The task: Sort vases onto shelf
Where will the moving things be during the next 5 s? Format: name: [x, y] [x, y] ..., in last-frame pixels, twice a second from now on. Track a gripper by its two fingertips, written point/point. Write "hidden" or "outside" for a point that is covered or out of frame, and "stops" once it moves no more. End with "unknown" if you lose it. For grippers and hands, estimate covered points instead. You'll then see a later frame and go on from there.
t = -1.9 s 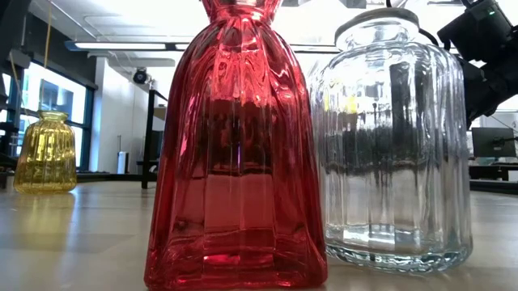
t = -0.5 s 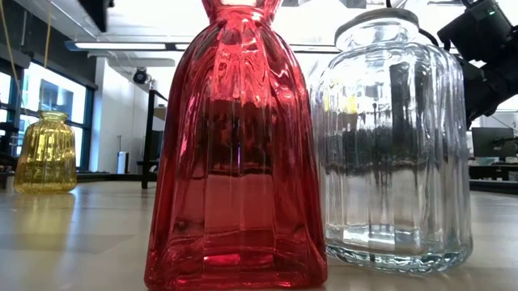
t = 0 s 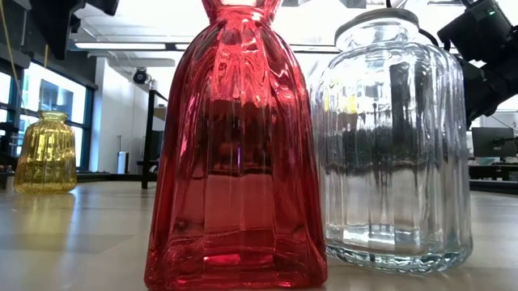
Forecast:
yellow glass vase: [46, 154] [46, 154] [46, 154] [46, 154] [65, 136] [88, 115] [107, 89] [116, 75] [143, 63] [188, 50] [234, 36]
robot's left gripper: [63, 60]/[62, 55] [56, 92]/[58, 89] [53, 114]/[55, 112] [58, 131]/[60, 129] [62, 124]/[62, 123] [84, 91]/[83, 90] [102, 57]/[102, 55] [107, 47]/[107, 44] [129, 36]/[129, 33] [180, 2]/outside outside
robot's right gripper: [387, 145]/[387, 145] [387, 145]/[387, 145] [387, 145]/[387, 145] [387, 145]/[387, 145] [387, 145]/[387, 145] [387, 145]/[387, 145] [387, 145]/[387, 145] [386, 145]/[386, 145] [376, 122]/[375, 126] [376, 104]/[371, 131] [382, 111]/[376, 138]

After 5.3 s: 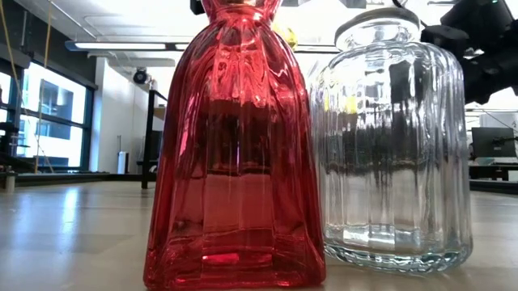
yellow glass vase: [261, 28] [278, 27] [281, 27] [282, 27] [282, 27] [279, 30] [277, 33] [283, 27] [301, 13] [330, 5] [360, 4]
robot's left gripper: outside [259, 0]/outside outside outside outside outside [261, 4]/outside [259, 4]/outside outside outside outside
robot's right gripper: [374, 99]/[375, 134] [369, 11]/[354, 60] outside/[320, 24] outside/[283, 16] outside/[260, 29] [266, 5]/[261, 32] [266, 6]/[261, 34] [267, 3]/[264, 30] outside/[280, 3] outside outside

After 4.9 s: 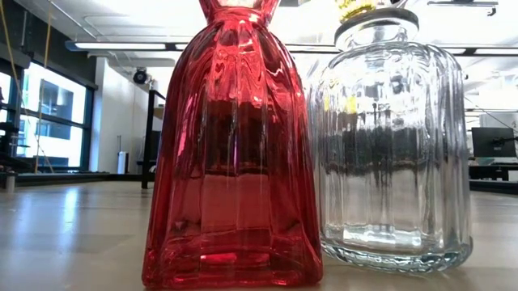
yellow glass vase: [357, 2] [374, 12] [373, 33] [359, 53] [343, 71] [337, 81] [336, 87] stops
robot's right gripper: outside outside [371, 12]/[372, 28] [350, 41]/[355, 52] [331, 51]/[338, 61] [326, 67]/[335, 75] [323, 79]/[333, 85] [323, 82]/[334, 88] stops

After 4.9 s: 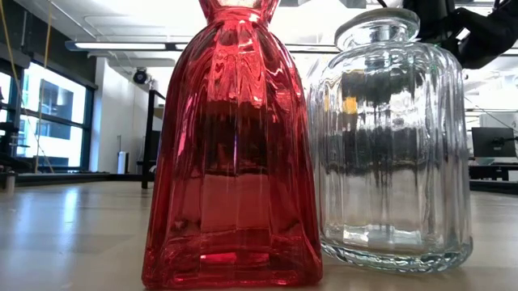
robot's right gripper: [323, 83]/[336, 90] [321, 82]/[333, 90] [321, 83]/[333, 91] [318, 82]/[330, 89] [318, 84]/[331, 90] [323, 82]/[335, 89] [325, 84]/[337, 91] [324, 81]/[335, 89] [323, 81]/[334, 88] [319, 71]/[330, 79] [317, 62]/[329, 68]

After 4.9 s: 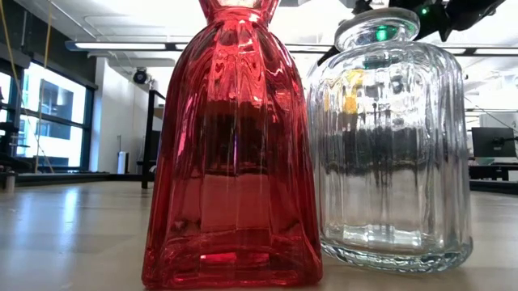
robot's right gripper: [317, 64]/[329, 71] [323, 37]/[334, 45] outside/[344, 14] outside outside outside outside outside outside outside/[396, 39] [387, 32]/[411, 75]

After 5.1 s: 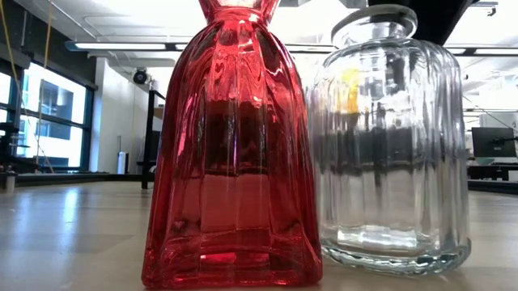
clear glass vase: [388, 144] [371, 144] [388, 143] [376, 143] [378, 129] [382, 92] [339, 50] [289, 43] [290, 46] [291, 50] [296, 55]
red glass vase: [234, 147] [218, 147] stops
robot's right gripper: [385, 36]/[409, 80] [372, 40]/[400, 82] [363, 64]/[401, 95] [371, 84]/[397, 102] [384, 91]/[386, 92] [402, 53]/[403, 53] outside [295, 18]/[296, 19] [290, 24]/[290, 24] [295, 33]/[295, 34] [297, 39]/[297, 39]

